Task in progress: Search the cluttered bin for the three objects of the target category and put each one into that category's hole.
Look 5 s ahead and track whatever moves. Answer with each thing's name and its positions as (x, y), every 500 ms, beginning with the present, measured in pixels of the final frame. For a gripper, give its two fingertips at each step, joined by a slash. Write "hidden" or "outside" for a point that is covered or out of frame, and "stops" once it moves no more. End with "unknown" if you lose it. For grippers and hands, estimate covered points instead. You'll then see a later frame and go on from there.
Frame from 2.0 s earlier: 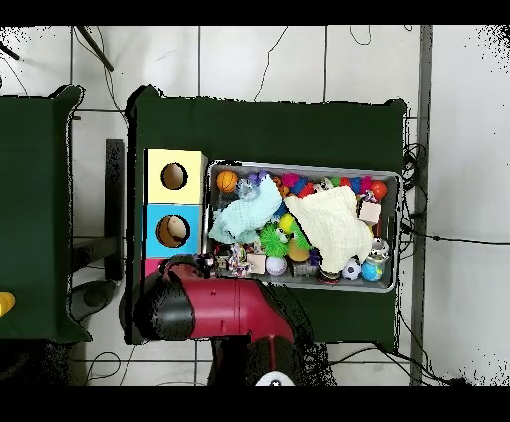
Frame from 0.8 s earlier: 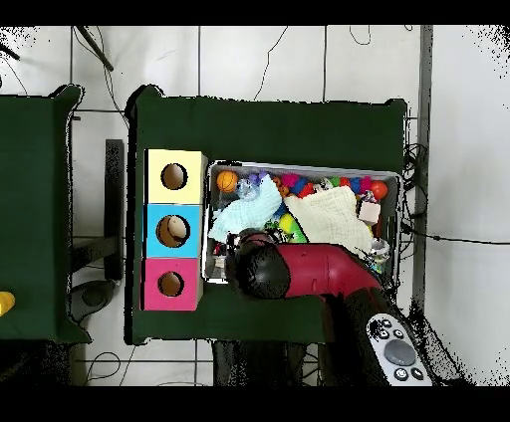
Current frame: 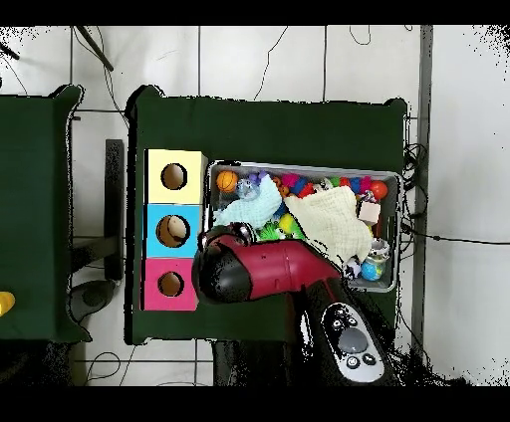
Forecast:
gripper: (219, 228)/(235, 223) (214, 225)/(230, 220) (228, 226)/(244, 221) (238, 234)/(253, 230) (250, 248)/(265, 245) (250, 265)/(265, 262) (251, 267)/(266, 265) (250, 265)/(265, 263) (248, 255)/(264, 256) (239, 254)/(255, 257) (231, 263)/(247, 265)

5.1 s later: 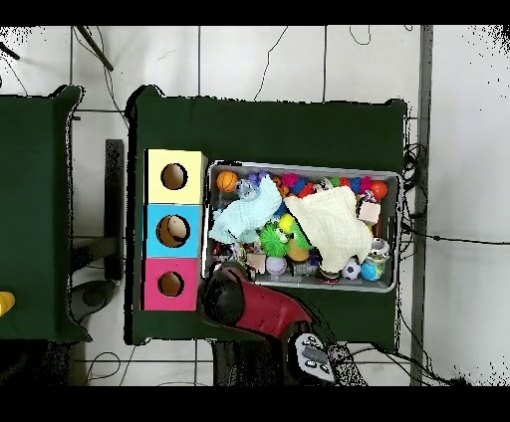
gripper: (231, 263)/(246, 265) (228, 268)/(243, 270) (230, 269)/(245, 271) (231, 268)/(241, 268) (233, 268)/(233, 268) (230, 264)/(230, 264) (220, 264)/(235, 263) (219, 265)/(234, 264) (231, 266)/(246, 265) (240, 259)/(255, 258) (244, 256)/(244, 256)

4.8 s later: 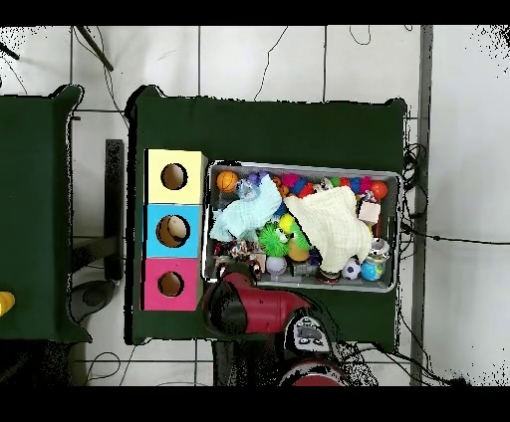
multicolored rope ball: (241, 251) (241, 250) (243, 249) (232, 245) (207, 234) (193, 223) (192, 214) (185, 204) (169, 196) (161, 189) (162, 184)
gripper: (245, 256)/(245, 256) (245, 253)/(245, 253) (254, 255)/(254, 255) (244, 258)/(244, 258) (211, 240)/(211, 240) (196, 230)/(196, 230) (195, 217)/(195, 217) (190, 211)/(190, 211) (172, 208)/(172, 208) (163, 201)/(163, 201) (166, 199)/(166, 199)

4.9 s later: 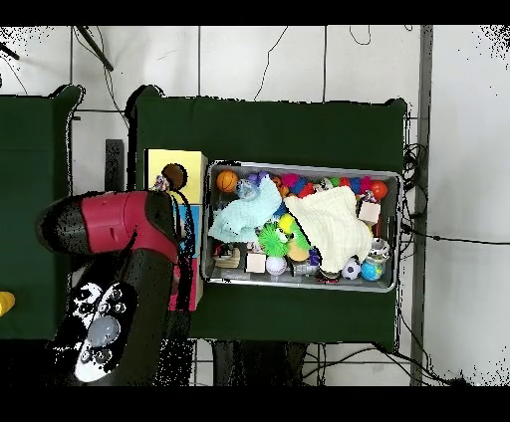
multicolored rope ball: (162, 185) (167, 179) (171, 169) (174, 169) (174, 173) stops
gripper: (165, 200)/(165, 200) (171, 192)/(171, 192) (179, 177)/(179, 177) (183, 176)/(183, 176) (181, 182)/(181, 182) (184, 182)/(184, 182) (190, 175)/(190, 175) (192, 164)/(192, 164) (187, 162)/(196, 167) (189, 164)/(197, 170) (182, 173)/(191, 179)

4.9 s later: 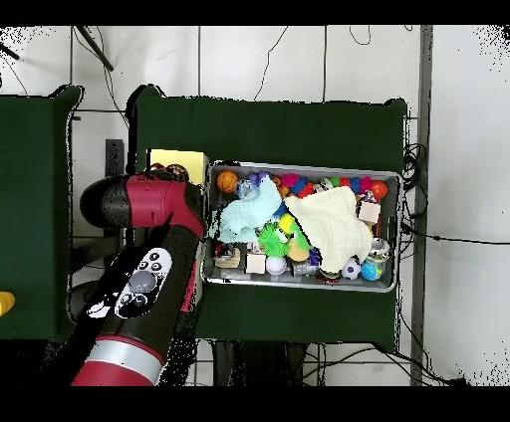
gripper: (184, 171)/(193, 177) (176, 174)/(188, 182) (179, 176)/(187, 182) (183, 183)/(183, 183) (184, 183)/(184, 183) (212, 193)/(212, 193) (233, 203)/(233, 203) (251, 210)/(251, 210) (260, 205)/(275, 208) (272, 199)/(288, 201) (287, 181)/(304, 181)

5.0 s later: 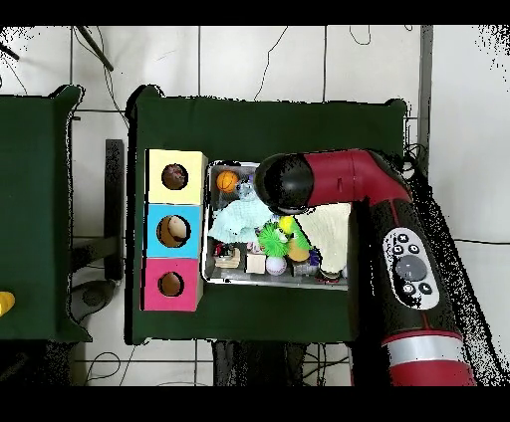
gripper: (287, 181)/(304, 181) (300, 173)/(317, 173) (308, 171)/(324, 170) (315, 172)/(331, 170) (316, 169)/(332, 164) (319, 169)/(334, 164) (329, 168)/(344, 163) (336, 161)/(352, 157) (343, 170)/(359, 165) (351, 182)/(367, 177) (355, 189)/(371, 184)

